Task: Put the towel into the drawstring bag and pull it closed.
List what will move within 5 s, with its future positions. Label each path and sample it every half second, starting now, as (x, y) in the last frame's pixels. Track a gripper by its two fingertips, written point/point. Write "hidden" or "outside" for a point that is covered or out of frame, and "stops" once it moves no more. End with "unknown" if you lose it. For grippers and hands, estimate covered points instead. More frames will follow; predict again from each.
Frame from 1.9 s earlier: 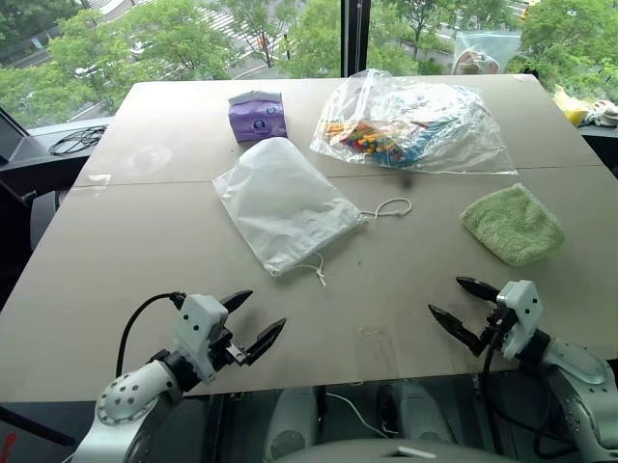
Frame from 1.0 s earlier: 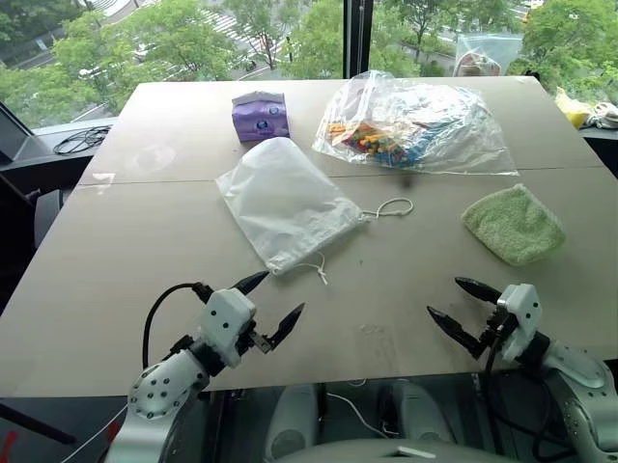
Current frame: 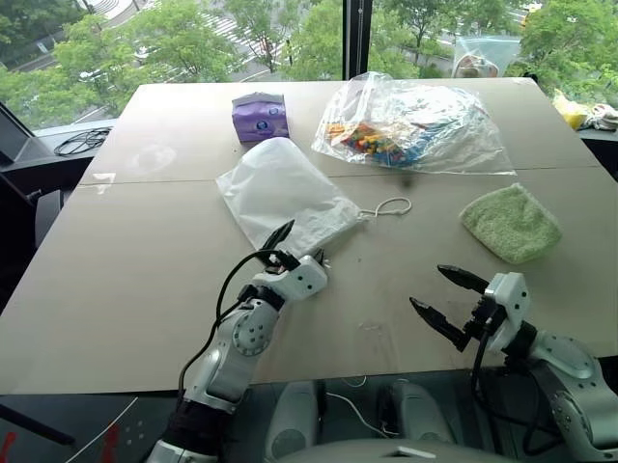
white drawstring bag: (286, 205) (281, 201) (276, 197) (270, 192) (256, 184) (252, 177) (252, 173) (263, 170) (290, 158) (301, 154) (304, 158)
green towel: (513, 224) (513, 224) (513, 224) (513, 224) (513, 224) (513, 224) (512, 215) (509, 208) (458, 200) (402, 208) (379, 232)
left gripper: (295, 220)/(322, 250) (284, 215)/(314, 244) (279, 214)/(303, 237) (279, 219)/(287, 228) (267, 213)/(272, 217) (261, 187)/(267, 190) (259, 164)/(264, 167) (266, 161)/(270, 164) (285, 157)/(289, 160) (295, 159)/(298, 161) (302, 167)/(305, 170)
right gripper: (437, 265)/(409, 297) (433, 263)/(405, 294) (432, 262)/(402, 293) (432, 262)/(402, 291) (427, 258)/(398, 290) (468, 229)/(436, 261) (512, 206)/(479, 231) (512, 203)/(494, 215) (453, 191)/(447, 197) (398, 183)/(392, 188) (380, 205)/(374, 210)

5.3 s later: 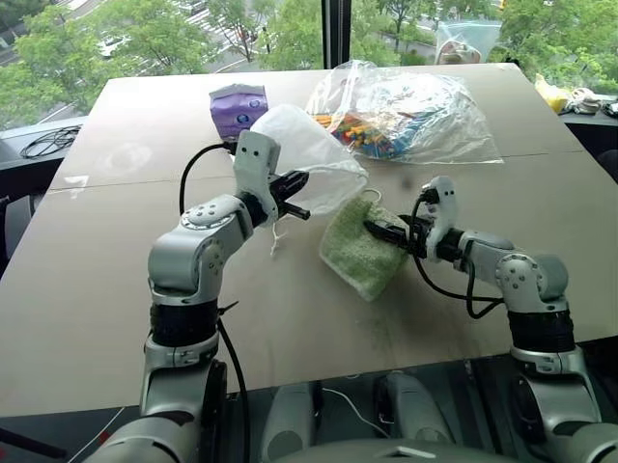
white drawstring bag: (306, 161) (304, 162) (303, 161) (307, 158) (312, 152) (306, 151) (309, 148) (328, 155) (330, 169) (324, 176) (325, 176)
green towel: (365, 247) (359, 246) (348, 220) (340, 204) (339, 194) (338, 202) (340, 195) (348, 181) (345, 184) (339, 189) (337, 189)
left gripper: (306, 172)/(309, 175) (303, 171)/(306, 174) (300, 173)/(303, 176) (303, 174)/(306, 177) (308, 173)/(311, 176) (316, 171)/(319, 174) (327, 177)/(329, 179) (338, 183)/(340, 186) (336, 170)/(338, 173) (328, 154)/(331, 157) (326, 152)/(329, 155)
right gripper: (370, 219)/(364, 224) (363, 241)/(358, 244) (352, 217)/(347, 220) (342, 198)/(337, 201) (345, 179)/(340, 182) (342, 193)/(338, 196) (347, 188)/(342, 191) (359, 175)/(354, 179) (349, 179)/(343, 183) (368, 191)/(355, 199) (411, 202)/(388, 218)

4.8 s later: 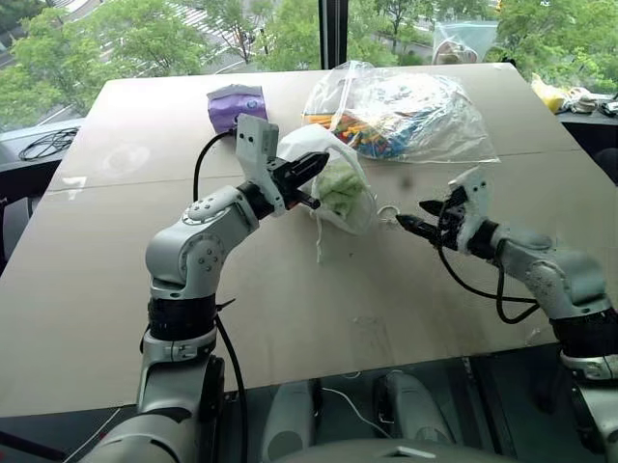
white drawstring bag: (325, 176) (324, 176) (325, 178) (332, 177) (328, 181) (319, 183) (317, 184) (314, 184) (326, 138) (322, 114) (337, 151)
green towel: (338, 189) (335, 189) (335, 191) (344, 192) (342, 201) (341, 203) (340, 203) (336, 203) (329, 150) (317, 118) (340, 150)
left gripper: (326, 152)/(329, 155) (324, 150)/(327, 153) (323, 152)/(326, 155) (329, 160)/(337, 165) (306, 192)/(324, 204) (287, 245)/(300, 264) (306, 246)/(315, 256) (318, 247)/(322, 251) (207, 130)/(212, 133) (80, 54)/(90, 56) (82, 98)/(105, 103)
right gripper: (419, 204)/(396, 217) (398, 200)/(376, 220) (391, 213)/(384, 218) (415, 173)/(410, 176) (424, 162)/(419, 165) (428, 162)/(423, 165) (428, 162)/(423, 165) (427, 162)/(422, 165) (474, 114)/(469, 117) (512, 83)/(507, 84) (482, 116)/(474, 121)

